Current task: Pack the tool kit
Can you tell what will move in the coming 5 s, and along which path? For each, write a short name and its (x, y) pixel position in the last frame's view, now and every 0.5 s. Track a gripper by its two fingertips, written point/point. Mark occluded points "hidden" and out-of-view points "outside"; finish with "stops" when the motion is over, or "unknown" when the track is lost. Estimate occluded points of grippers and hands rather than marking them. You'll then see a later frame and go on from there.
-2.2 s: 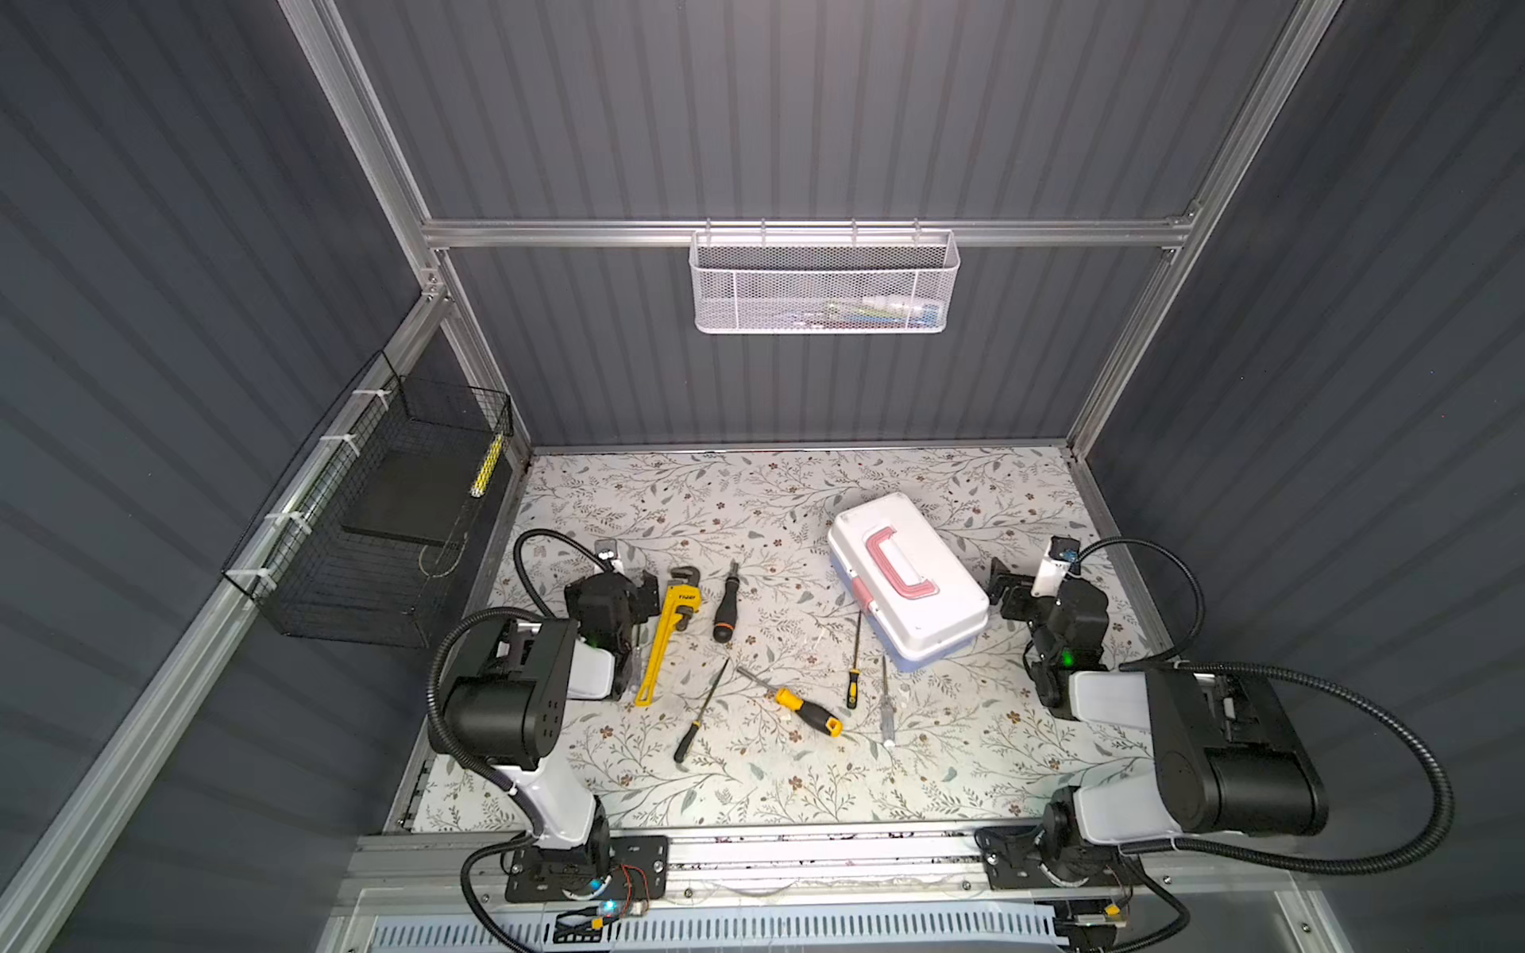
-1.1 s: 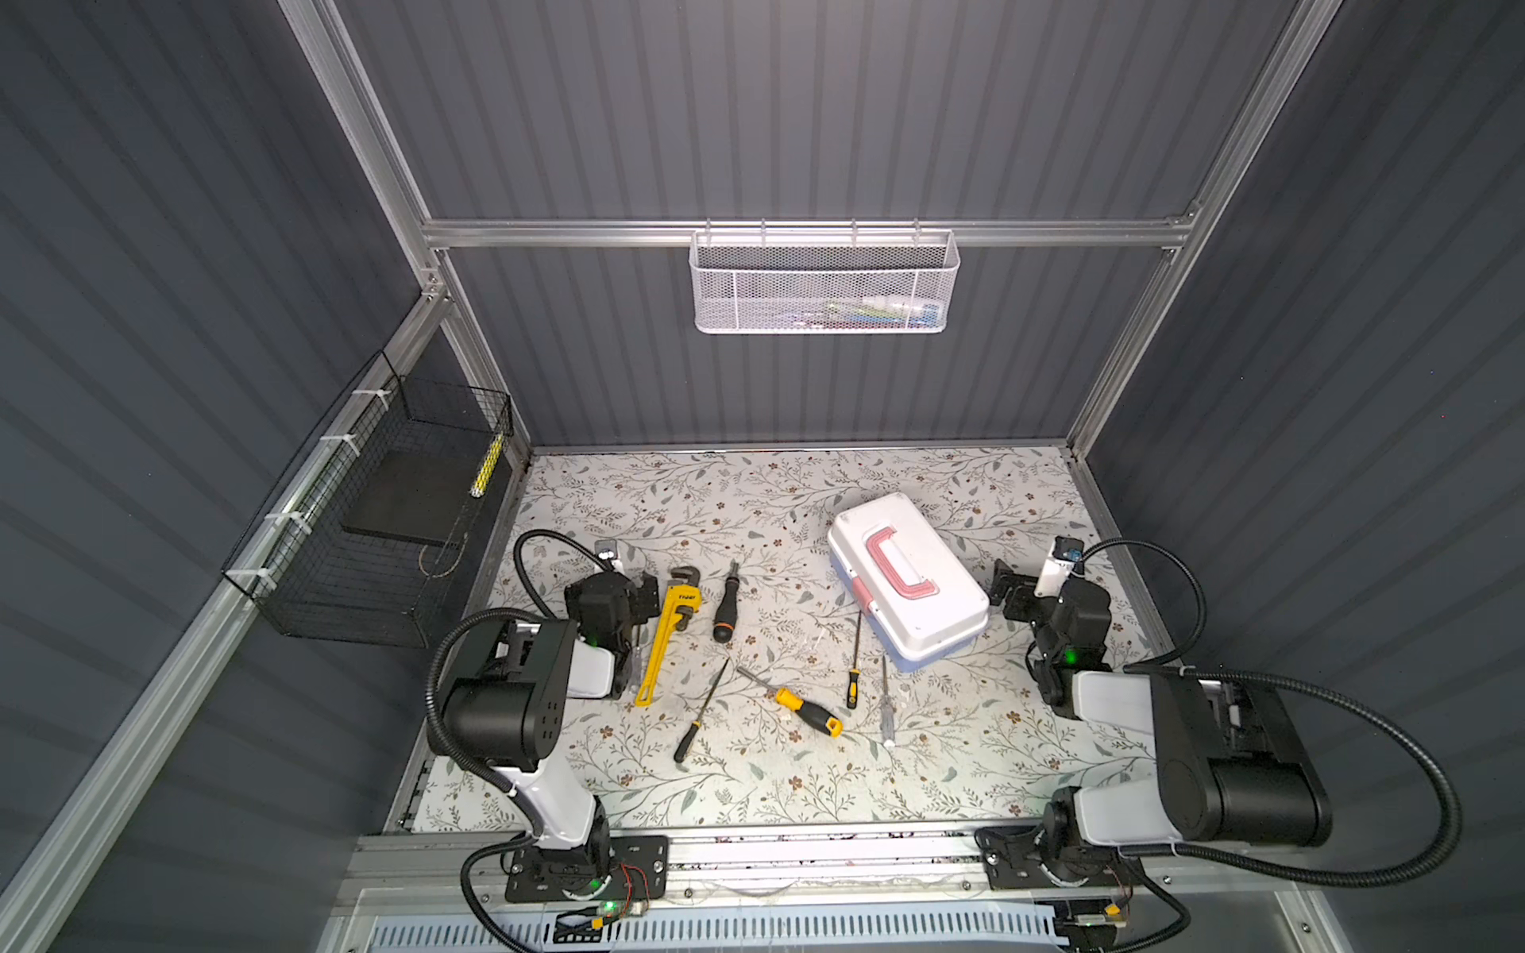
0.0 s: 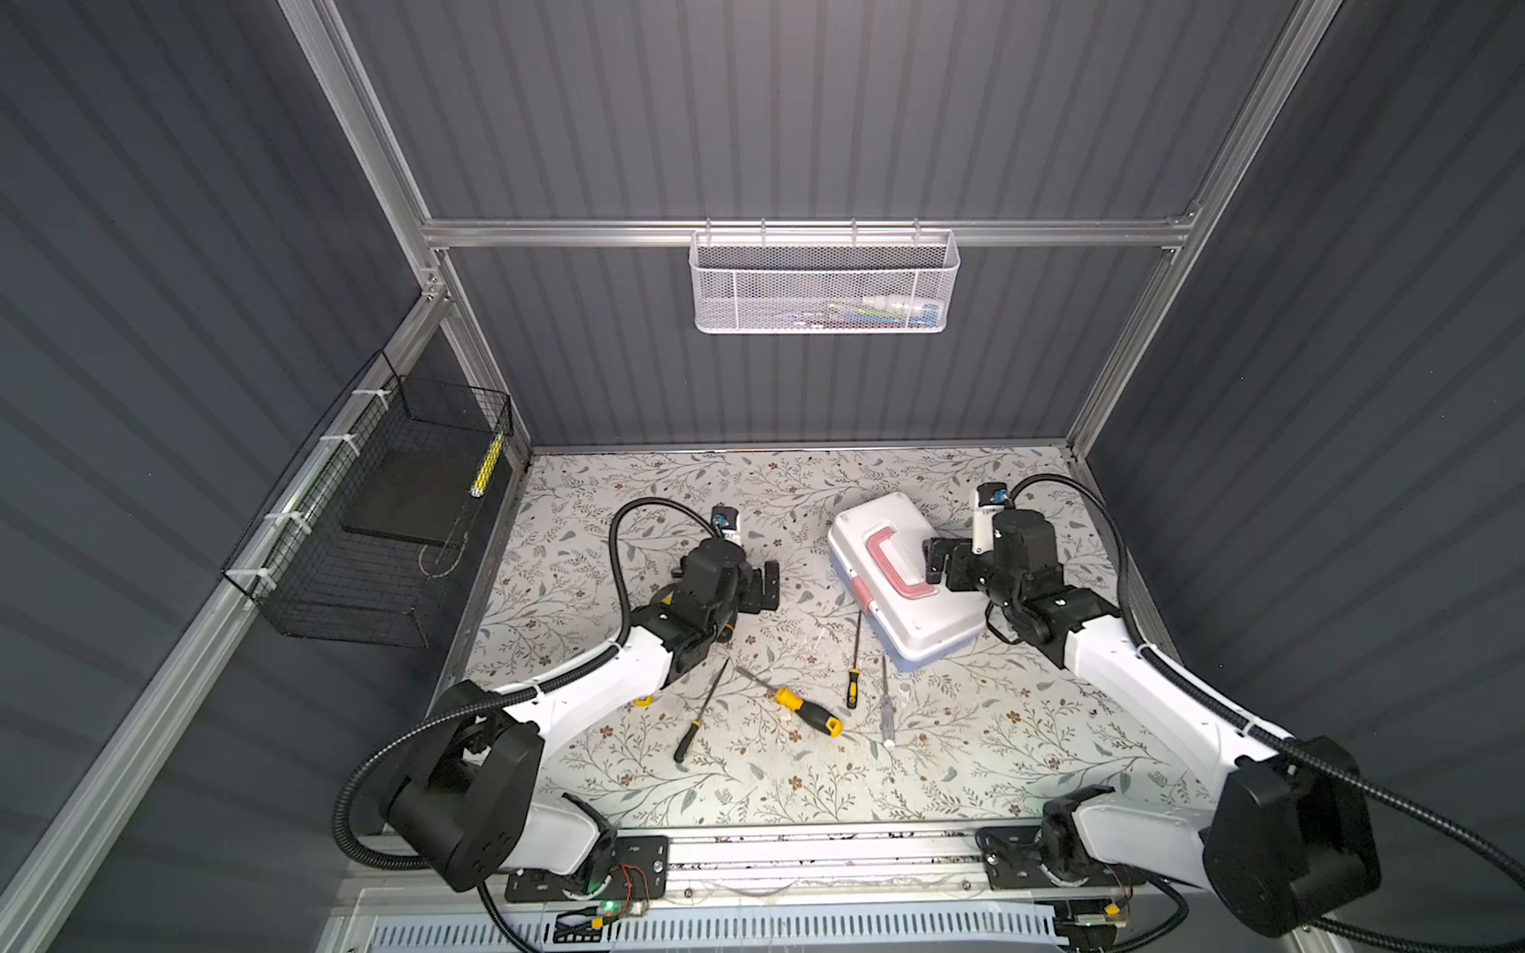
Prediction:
white and blue toolbox with pink handle: (908, 579) (908, 579) (914, 579) (926, 581) (935, 584) stops
robot's left gripper: (714, 559)/(773, 565) (788, 579)/(839, 599) (821, 585)/(870, 608) (841, 574)/(889, 598) (830, 590)/(877, 621) (823, 584)/(865, 622) (839, 581)/(877, 624) (851, 583)/(888, 627) (846, 571)/(886, 610) stops
robot's right gripper: (928, 541)/(985, 538) (909, 558)/(964, 549) (909, 563)/(960, 554) (935, 569)/(982, 566) (937, 578)/(990, 578) (941, 568)/(996, 570) (936, 561)/(987, 563) stops

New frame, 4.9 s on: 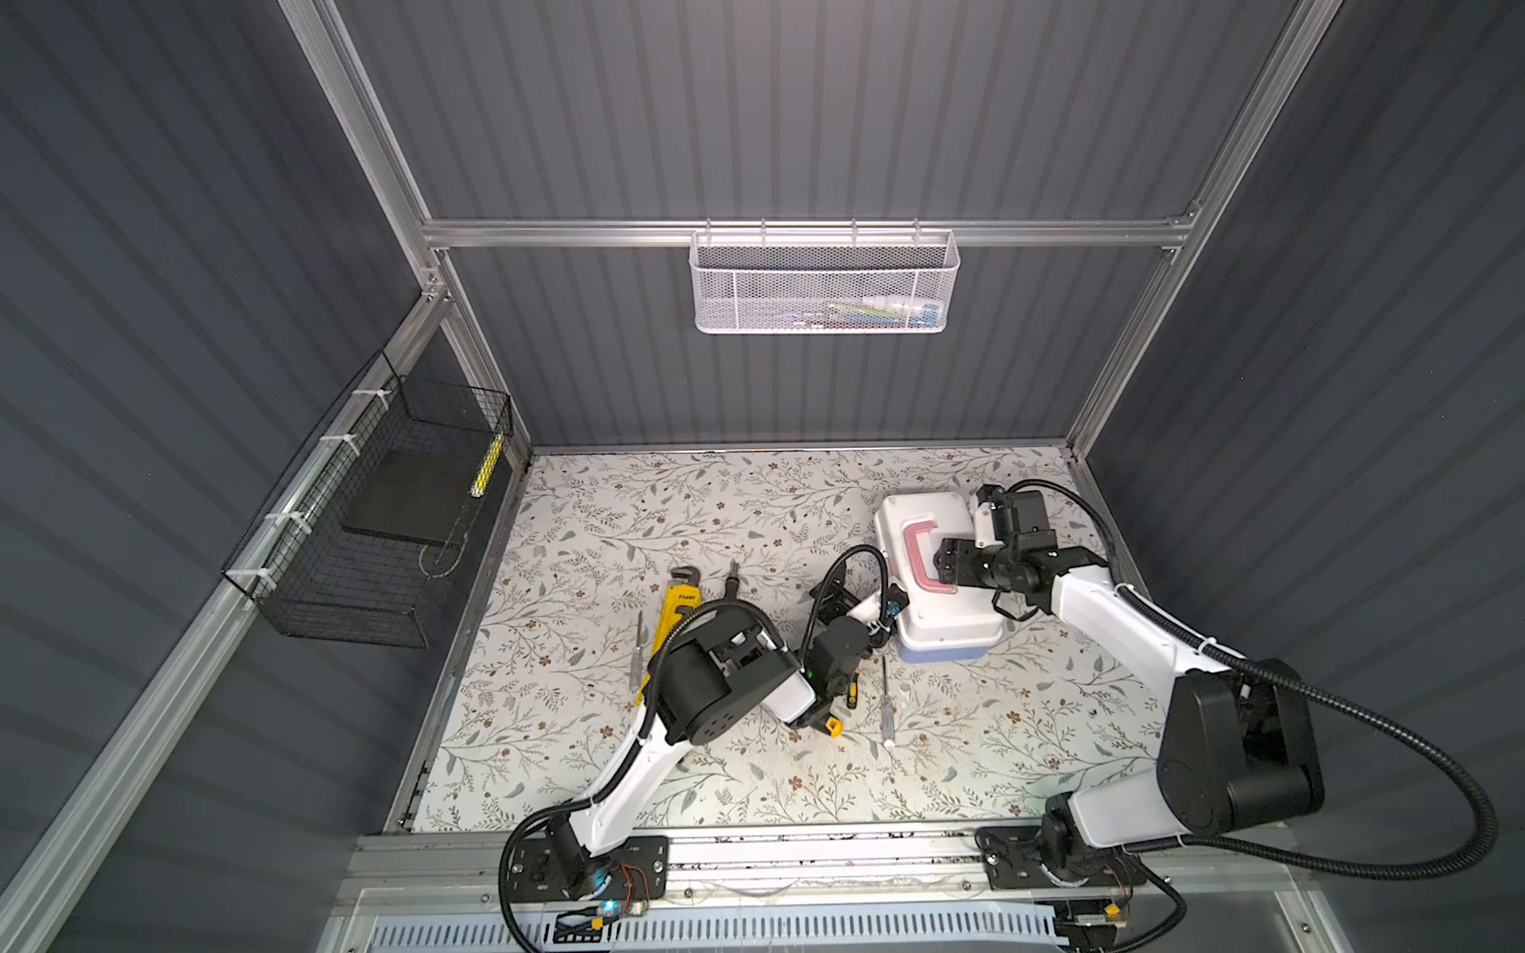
robot's left gripper: (846, 564)/(887, 598) (846, 561)/(885, 594) (842, 559)/(880, 585) (834, 558)/(877, 585) (826, 545)/(879, 571) (826, 554)/(878, 583) (825, 553)/(879, 583) (820, 550)/(875, 579) (817, 550)/(872, 576) (812, 561)/(866, 587) (809, 562)/(863, 588)
robot's right gripper: (938, 557)/(981, 559) (937, 554)/(979, 554) (936, 552)/(979, 552) (936, 551)/(979, 551) (931, 554)/(973, 554) (938, 564)/(980, 565) (941, 567)/(995, 569) (945, 557)/(1000, 561) (907, 560)/(942, 564) (896, 565)/(927, 571) (883, 559)/(914, 566)

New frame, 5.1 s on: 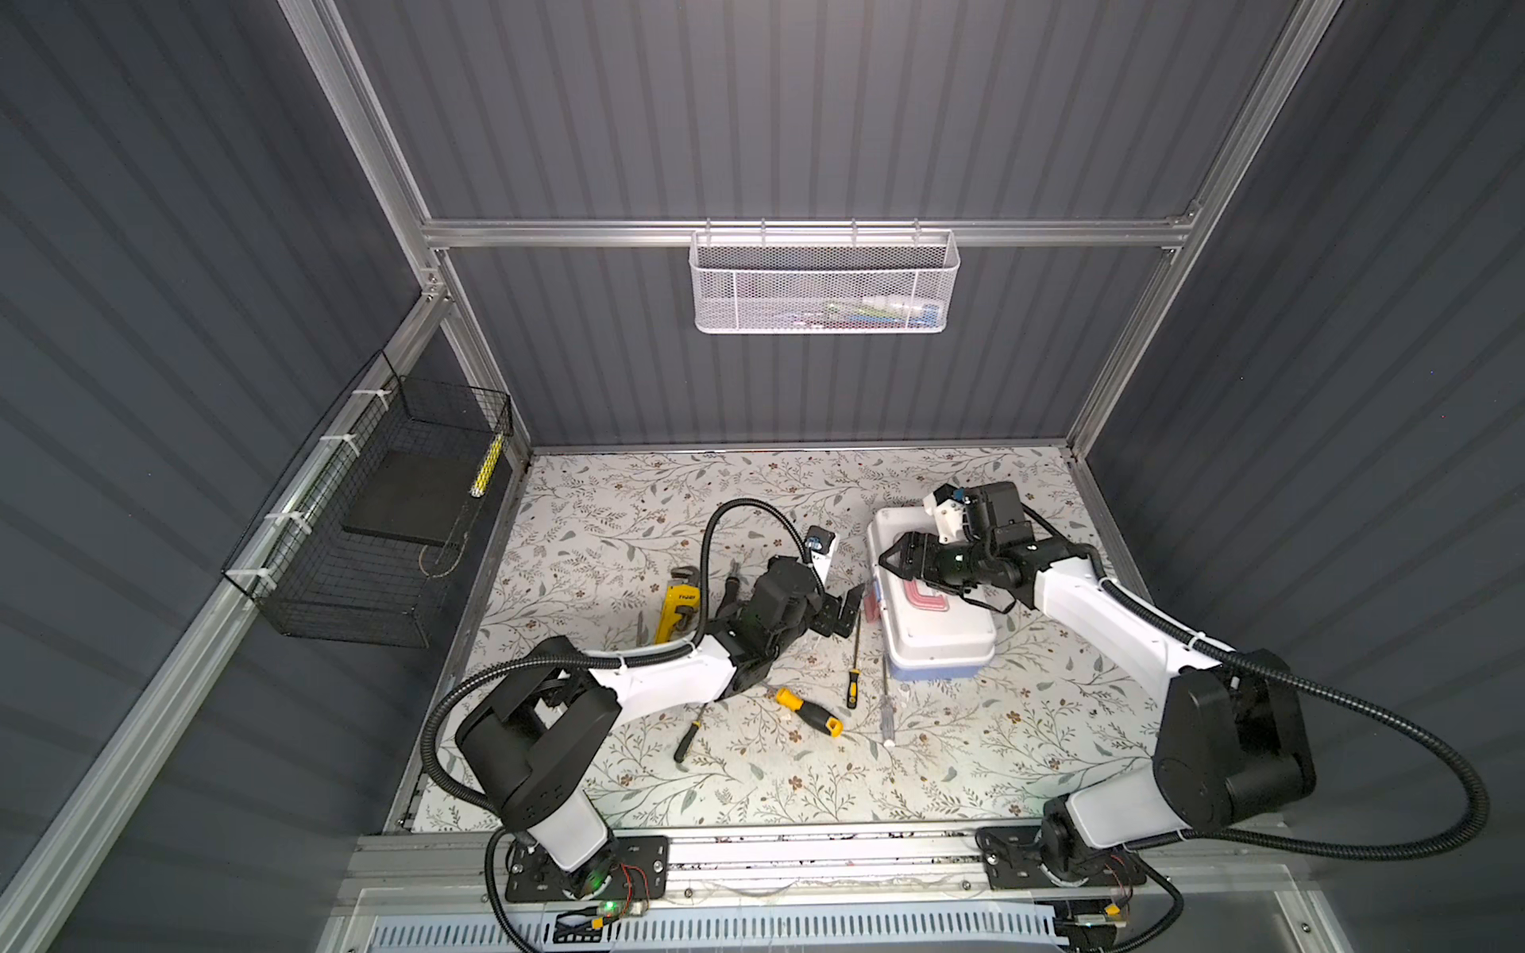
white and blue toolbox with pink handle: (929, 591) (922, 591) (918, 589) (915, 588) (915, 588) (914, 588) (911, 586) (906, 583) stops
robot's left gripper: (808, 562)/(863, 588) (810, 566)/(863, 593) (821, 572)/(873, 601) (843, 560)/(895, 588) (849, 563)/(899, 591) (860, 552)/(910, 580) (861, 555)/(911, 583) (857, 548)/(908, 576) (832, 552)/(885, 577) (840, 566)/(889, 583) (838, 567)/(883, 582)
robot's right gripper: (881, 558)/(912, 566) (883, 549)/(904, 563) (891, 545)/(902, 561) (893, 541)/(902, 557) (898, 540)/(905, 556) (897, 543)/(906, 560) (896, 535)/(902, 552) (903, 526)/(905, 541) (914, 526)/(917, 540) (918, 528)/(921, 543) (902, 538)/(910, 554)

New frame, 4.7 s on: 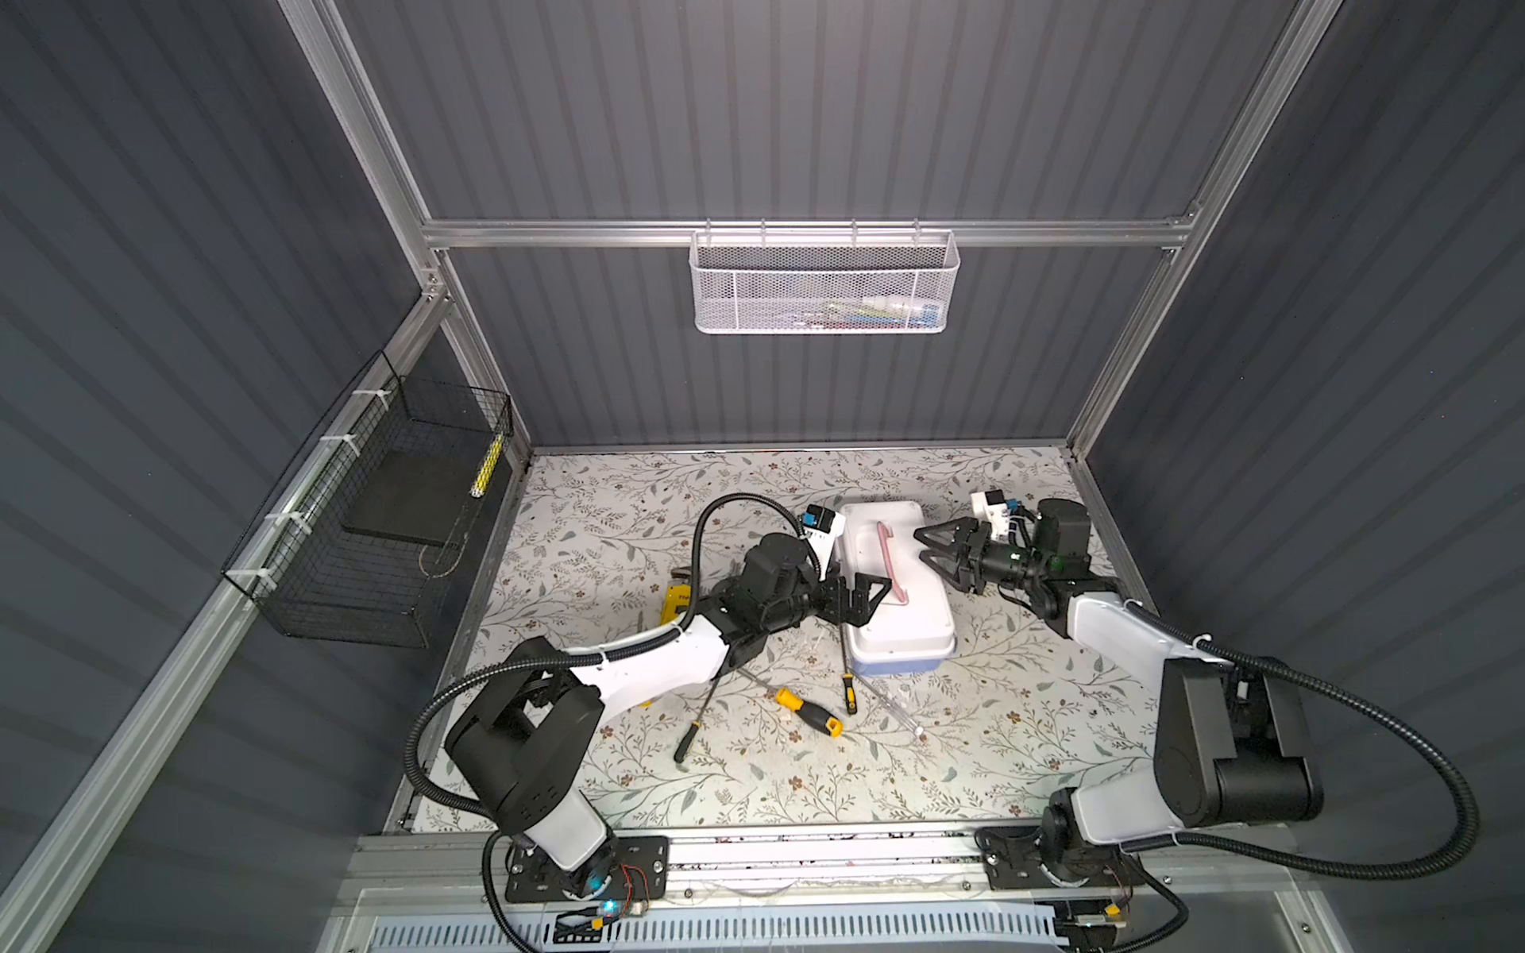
white and blue toolbox with pink handle: (896, 586) (896, 586) (889, 585) (874, 582) (866, 582) stops
robot's left gripper: (840, 566)/(888, 582) (836, 570)/(878, 585) (831, 575)/(872, 590) (813, 581)/(855, 594) (796, 574)/(844, 584) (812, 581)/(855, 584) (805, 588)/(849, 590) (801, 590)/(847, 592) (801, 591)/(846, 592) (795, 585)/(841, 586) (780, 570)/(825, 569)
robot's right gripper: (916, 535)/(922, 552) (894, 535)/(902, 551) (871, 532)/(882, 551) (866, 528)/(870, 541) (876, 530)/(878, 538) (883, 531)/(884, 538) (866, 536)/(871, 553) (845, 540)/(853, 557) (834, 541)/(843, 557) (836, 541)/(838, 547) (859, 536)/(860, 542)

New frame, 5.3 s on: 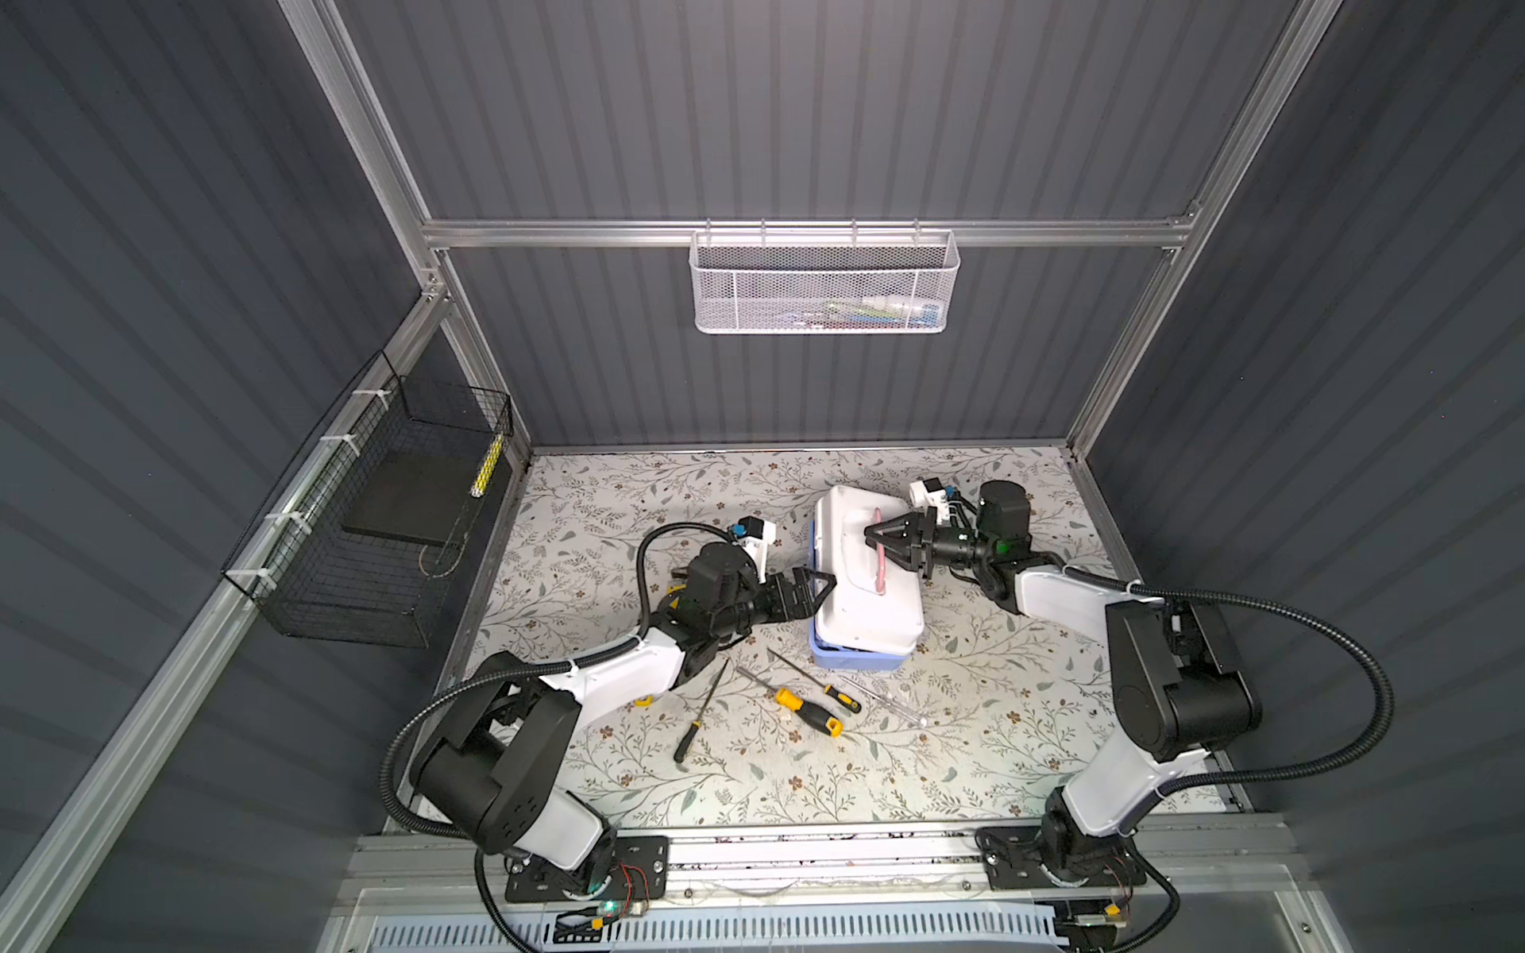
white and blue toolbox with pink handle: (865, 577) (866, 575) (867, 574) (870, 574) (878, 573) (888, 571) (896, 569) (901, 569) (906, 569) stops
robot's left gripper: (794, 587)/(835, 581) (812, 579)/(849, 572) (818, 582)/(855, 575) (827, 585)/(865, 579) (840, 581)/(880, 575) (864, 567)/(905, 563) (887, 558)/(929, 556) (902, 552)/(946, 553) (923, 549)/(969, 553) (939, 554)/(986, 563) (966, 560)/(1016, 574)
robot's right gripper: (867, 533)/(868, 539) (871, 533)/(872, 538) (873, 533)/(874, 538) (875, 532)/(876, 538) (889, 530)/(890, 536) (902, 524)/(909, 541) (921, 517)/(934, 539) (924, 517)/(945, 542) (940, 513)/(967, 541) (945, 507)/(974, 536) (961, 501)/(989, 532)

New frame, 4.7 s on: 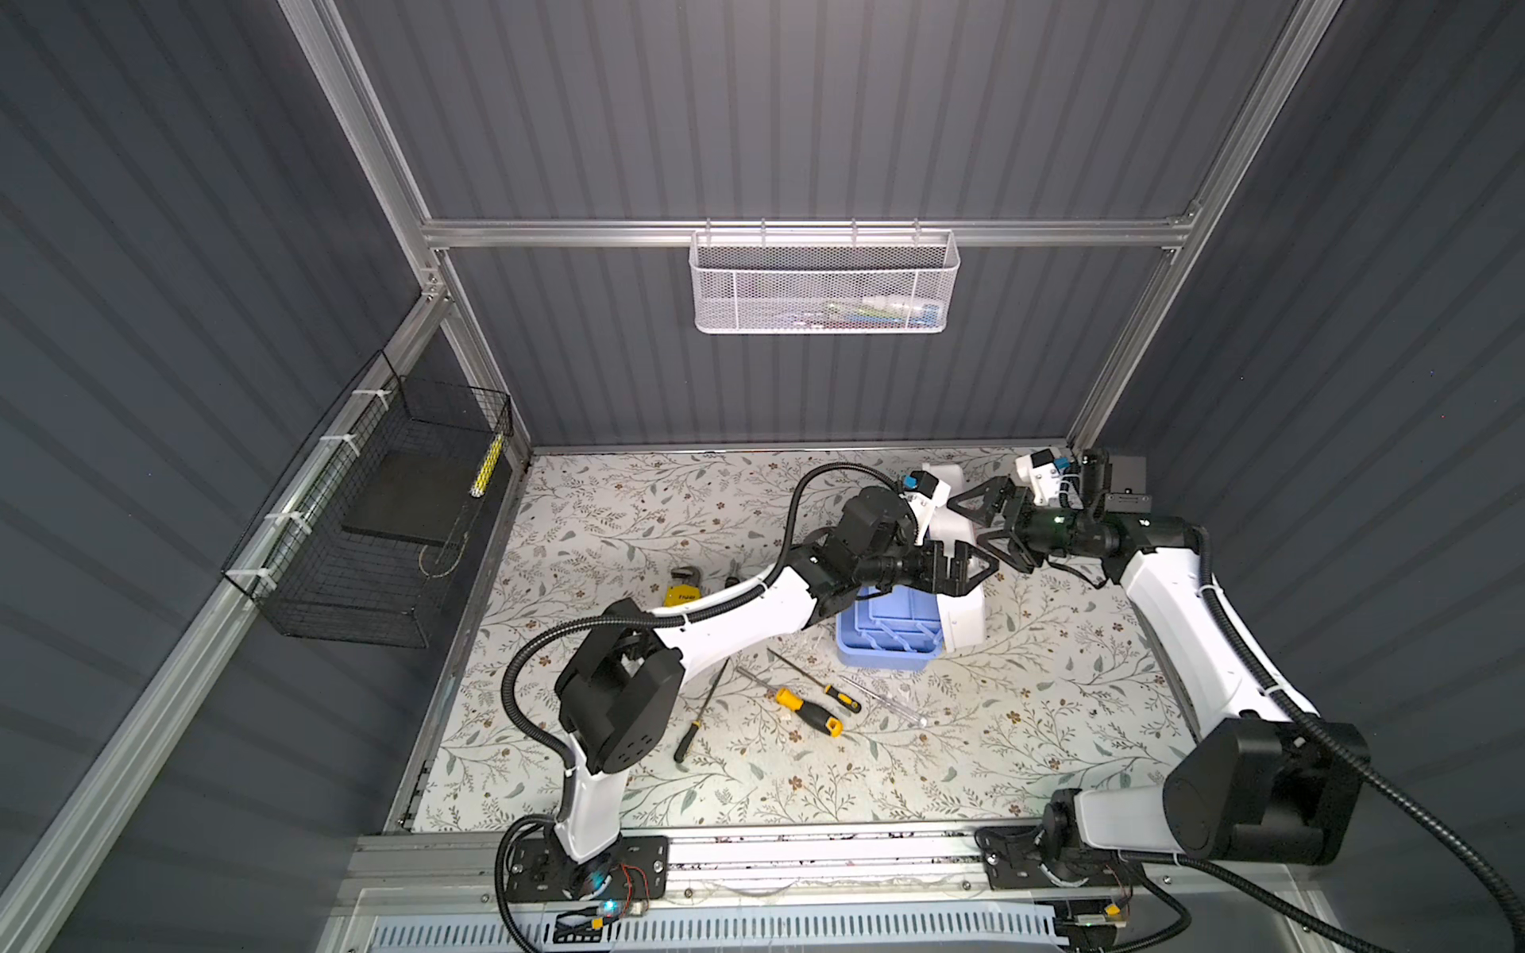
white and blue toolbox with pink handle: (910, 569) (915, 570) (920, 571) (927, 573) (935, 574) (945, 577) (954, 585) stops
robot's left gripper: (950, 556)/(998, 567) (974, 560)/(1025, 576) (979, 564)/(1033, 583) (981, 562)/(1037, 583) (943, 558)/(1001, 584) (837, 546)/(894, 563) (816, 584)/(868, 599) (829, 601)/(869, 613) (850, 609)/(878, 616) (830, 606)/(875, 618) (769, 582)/(827, 593)
robot's right gripper: (948, 505)/(977, 534) (975, 504)/(1003, 535) (976, 507)/(1009, 534) (968, 514)/(1002, 538) (978, 517)/(1016, 541) (998, 534)/(1038, 561) (1015, 545)/(1056, 575) (1018, 541)/(1059, 570) (1025, 533)/(1070, 561) (997, 520)/(1051, 537) (926, 592)/(974, 583)

